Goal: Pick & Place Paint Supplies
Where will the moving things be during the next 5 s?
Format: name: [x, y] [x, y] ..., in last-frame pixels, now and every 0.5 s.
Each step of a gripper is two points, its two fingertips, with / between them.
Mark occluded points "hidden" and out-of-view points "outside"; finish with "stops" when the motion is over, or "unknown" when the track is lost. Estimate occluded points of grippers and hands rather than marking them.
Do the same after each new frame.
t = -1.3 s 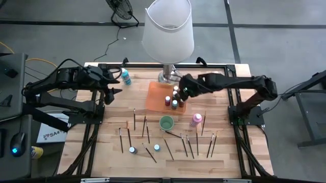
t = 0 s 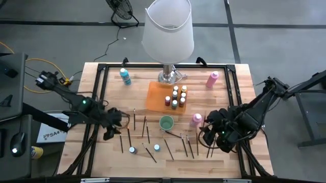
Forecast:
small dark blue paint bottle: [133, 150] [133, 150] [133, 150] [133, 150] [133, 150] [133, 150] [133, 150] [134, 149] [135, 146] [147, 136] [156, 118]
robot's left gripper: [122, 126]/[121, 133] [125, 135]/[121, 142] [127, 141]/[124, 147] [129, 145]/[126, 150] [133, 144]/[126, 154] [138, 146]/[131, 156] [138, 147]/[133, 155] [137, 150]/[135, 154] [139, 148]/[137, 152] [150, 137]/[149, 141] [158, 117]/[159, 122]
robot's right gripper: [200, 126]/[204, 120] [200, 130]/[204, 124] [200, 132]/[204, 126] [201, 133]/[204, 126] [201, 133]/[204, 126] [200, 132]/[204, 126] [200, 132]/[204, 126] [200, 132]/[204, 126] [196, 134]/[200, 127] [187, 129]/[189, 122] [174, 131]/[174, 122]

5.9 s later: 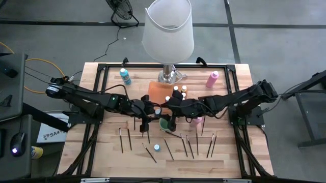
small dark blue paint bottle: [158, 113] [158, 113] [158, 113] [159, 108] [164, 93] hidden hidden hidden hidden hidden [171, 94]
robot's left gripper: [159, 114]/[159, 118] [158, 114]/[158, 119] [157, 115]/[157, 119] [157, 114]/[156, 121] [143, 99]/[144, 109] [139, 96]/[139, 106] [138, 97]/[139, 106] stops
robot's right gripper: [157, 114]/[159, 106] [156, 116]/[157, 109] [154, 115]/[155, 110] [155, 115]/[156, 111] [159, 95]/[162, 92] [164, 85]/[167, 83] [166, 84]/[169, 83] [167, 86]/[171, 85] [167, 88]/[172, 87] [167, 87]/[172, 85] [168, 95]/[173, 93]

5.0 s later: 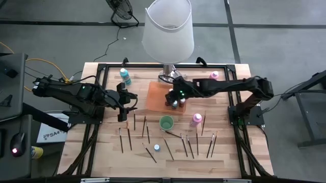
robot's left gripper: [137, 98]/[137, 107] [136, 98]/[137, 107] [136, 100]/[137, 109] [138, 115]/[137, 123] [139, 118]/[138, 126] [133, 117]/[132, 125] [130, 116]/[129, 124] stops
robot's right gripper: [168, 95]/[173, 93] [169, 121]/[171, 116] [175, 144]/[174, 137] [178, 155]/[178, 147] [165, 161]/[165, 153] [157, 155]/[156, 145] [155, 150]/[153, 140] [154, 153]/[151, 143] [157, 152]/[155, 143] [156, 151]/[155, 144] [156, 150]/[156, 146]

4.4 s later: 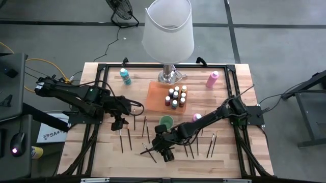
small teal paint bottle: hidden hidden [154, 150] [156, 132] [159, 113] [163, 105] hidden hidden hidden hidden hidden
robot's left gripper: [129, 115]/[128, 123] [129, 115]/[128, 123] [129, 115]/[128, 123] [129, 115]/[128, 123] [129, 115]/[128, 123] [132, 114]/[132, 122] [132, 111]/[131, 120] [129, 106]/[128, 114] [125, 107]/[123, 115] stops
robot's right gripper: [157, 151]/[155, 144] [156, 150]/[155, 145] [154, 151]/[154, 147] [154, 136]/[155, 131] [160, 107]/[163, 104] [161, 98]/[164, 96] [165, 99]/[168, 97] [167, 96]/[170, 94] [167, 99]/[171, 98] [168, 101]/[172, 99] [170, 102]/[174, 101]

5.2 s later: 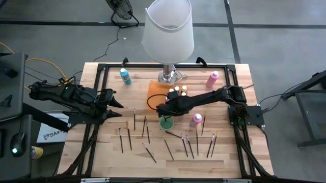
robot's left gripper: [124, 107]/[122, 115] [124, 106]/[123, 114] [124, 106]/[123, 114] [124, 106]/[123, 114] [123, 108]/[122, 115] [126, 103]/[125, 111] [127, 93]/[130, 100] [126, 87]/[129, 93] stops
robot's right gripper: [171, 102]/[175, 102] [170, 105]/[175, 104] [169, 107]/[177, 106] [169, 106]/[178, 104] [172, 103]/[181, 101] [194, 102]/[204, 98] [212, 91]/[221, 90] [215, 76]/[224, 76] [212, 73]/[221, 72] stops

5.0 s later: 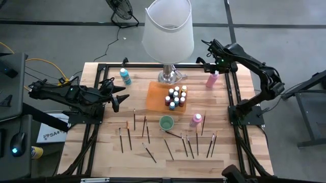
large pink paint bottle: [212, 79] [212, 79] [212, 79] [211, 81] [208, 83] [200, 91] [187, 101] [181, 107] [180, 108] [180, 108] [176, 102]
robot's left gripper: [126, 88]/[129, 94] [126, 88]/[129, 94] [126, 88]/[130, 95] [128, 90]/[131, 97] [136, 89]/[139, 97] [147, 88]/[150, 97] [167, 96]/[168, 105] [180, 100]/[181, 113] [182, 105]/[183, 116] [182, 107]/[183, 113] [176, 99]/[177, 105]
robot's right gripper: [213, 74]/[219, 74] [212, 75]/[217, 74] [213, 75]/[217, 75] [213, 76]/[216, 75] [215, 80]/[218, 79] [207, 88]/[209, 86] [193, 101]/[194, 98] [186, 108]/[186, 104] [184, 109]/[184, 105] [184, 109]/[185, 105] [196, 103]/[198, 92]

